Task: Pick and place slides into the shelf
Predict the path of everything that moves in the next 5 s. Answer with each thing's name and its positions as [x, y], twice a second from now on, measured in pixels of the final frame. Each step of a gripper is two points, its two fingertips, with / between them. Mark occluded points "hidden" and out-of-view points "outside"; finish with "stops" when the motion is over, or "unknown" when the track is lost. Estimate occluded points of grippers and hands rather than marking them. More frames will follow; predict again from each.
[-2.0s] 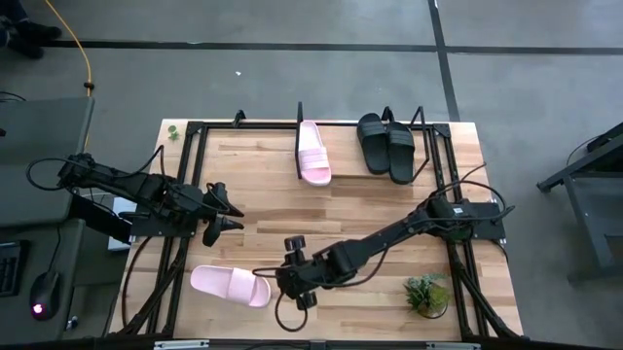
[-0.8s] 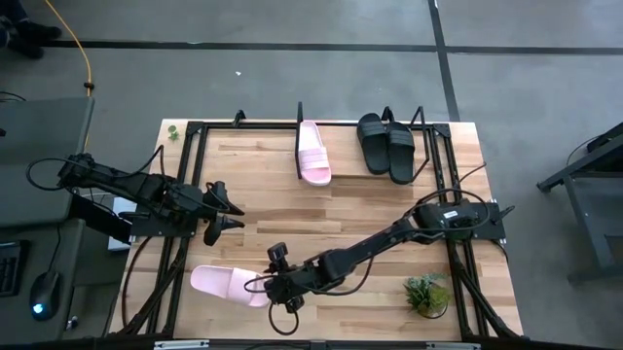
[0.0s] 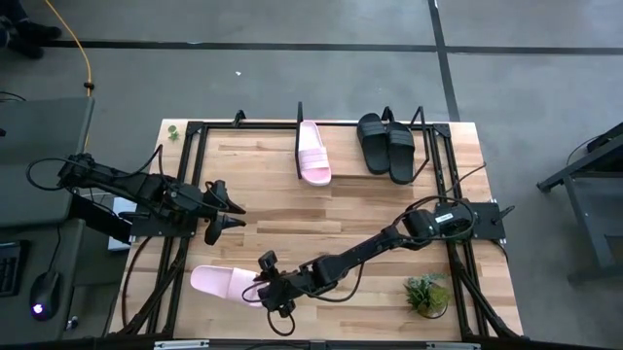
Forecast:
pink slide sandal: [231, 286] [231, 286] [231, 286] [231, 286] [228, 282] [226, 280] [225, 279] [225, 279] [225, 278] [225, 275] [229, 272]
robot's right gripper: [258, 290]/[254, 281] [255, 288]/[252, 278] [254, 290]/[251, 280] [254, 287]/[250, 278] [245, 283]/[243, 274] [247, 280]/[244, 270] [245, 279]/[244, 269] [244, 276]/[244, 275] [246, 275]/[246, 274] [248, 269]/[248, 269] [255, 275]/[255, 275]

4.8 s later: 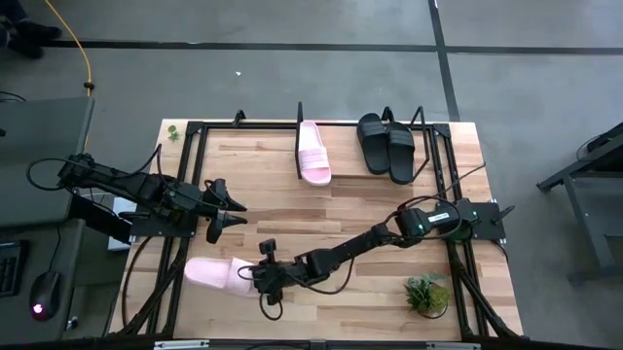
pink slide sandal: [226, 275] [235, 267] [243, 270] [253, 268] [266, 260] [277, 250] [285, 240] [293, 232] [297, 221] [298, 216] [299, 203]
robot's right gripper: [252, 272]/[252, 272] [262, 267]/[262, 267] [268, 263]/[268, 263] [271, 260]/[271, 260] [279, 251]/[279, 251] [293, 242]/[293, 242] [306, 232]/[306, 232] [312, 228]/[312, 228] [317, 219]/[317, 219] [321, 217]/[321, 217] [319, 204]/[319, 204]

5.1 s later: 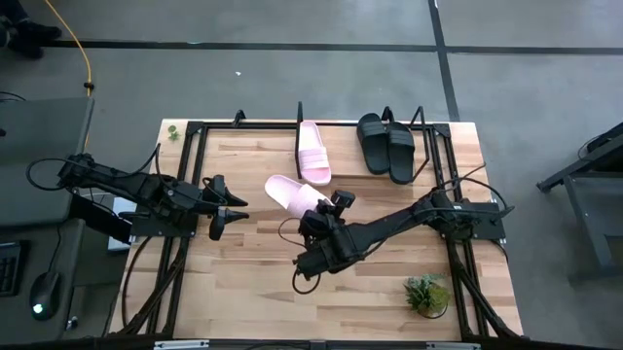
pink slide sandal: [299, 199] [298, 186] [305, 167] [312, 143] [319, 118] [326, 93] [331, 82] [328, 85] [330, 97] [344, 105] [344, 117]
robot's right gripper: [319, 202]/[319, 202] [321, 191]/[321, 191] [330, 172]/[330, 172] [342, 142]/[342, 142] [352, 109]/[352, 109] [347, 108]/[347, 108] [352, 100]/[352, 100] [349, 100]/[349, 100] [350, 106]/[350, 106] [357, 115]/[357, 115] [358, 125]/[358, 125]

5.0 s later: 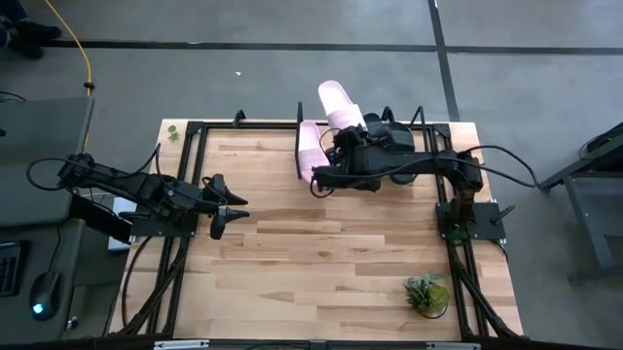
pink slide sandal: [344, 117] [349, 130] [348, 135] [347, 139] [347, 144] [346, 150] [339, 149] stops
robot's right gripper: [358, 125]/[358, 125] [362, 137]/[362, 137] [361, 144]/[361, 144] [354, 147]/[354, 147] [358, 150]/[358, 150] [355, 157]/[355, 157] [353, 158]/[353, 158] [354, 162]/[355, 162] [351, 165]/[357, 162] stops

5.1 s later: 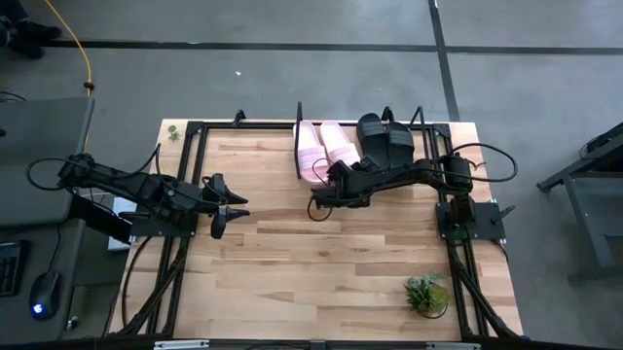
robot's left gripper: [247, 203]/[248, 212] [247, 203]/[248, 212] [247, 203]/[248, 212] [249, 200]/[249, 210] [252, 200]/[251, 211] [252, 207]/[249, 220] [250, 206]/[247, 219] [238, 203]/[235, 216] [237, 193]/[237, 206] [237, 188]/[238, 200] [237, 188]/[238, 201]
robot's right gripper: [350, 169]/[355, 165] [353, 170]/[357, 165] [345, 179]/[348, 173] [327, 201]/[329, 194] [316, 228]/[316, 220] [323, 214]/[324, 206] [318, 232]/[318, 223] [354, 222]/[353, 213] [390, 205]/[389, 196] [398, 198]/[398, 190] [396, 206]/[395, 198]

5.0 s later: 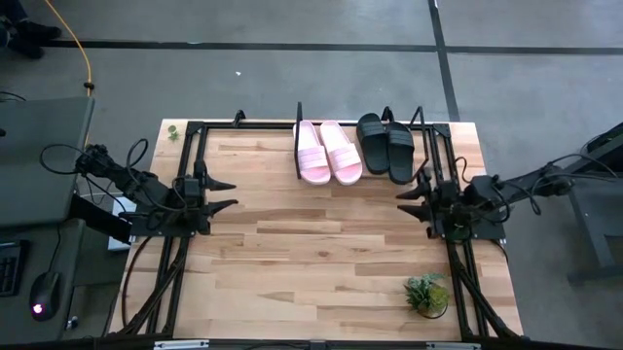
robot's left gripper: [237, 188]/[238, 201] [235, 184]/[236, 196] [231, 194]/[231, 206] [234, 202]/[232, 215] [237, 209]/[235, 221] [238, 210]/[235, 222] [239, 212]/[237, 224] [240, 216]/[237, 228] [240, 224]/[236, 235] stops
robot's right gripper: [396, 206]/[395, 198] [401, 207]/[399, 198] [402, 210]/[400, 202] [401, 211]/[399, 203] [401, 214]/[398, 205] [395, 210]/[394, 202] [390, 217]/[388, 209] [389, 227]/[387, 219] stops

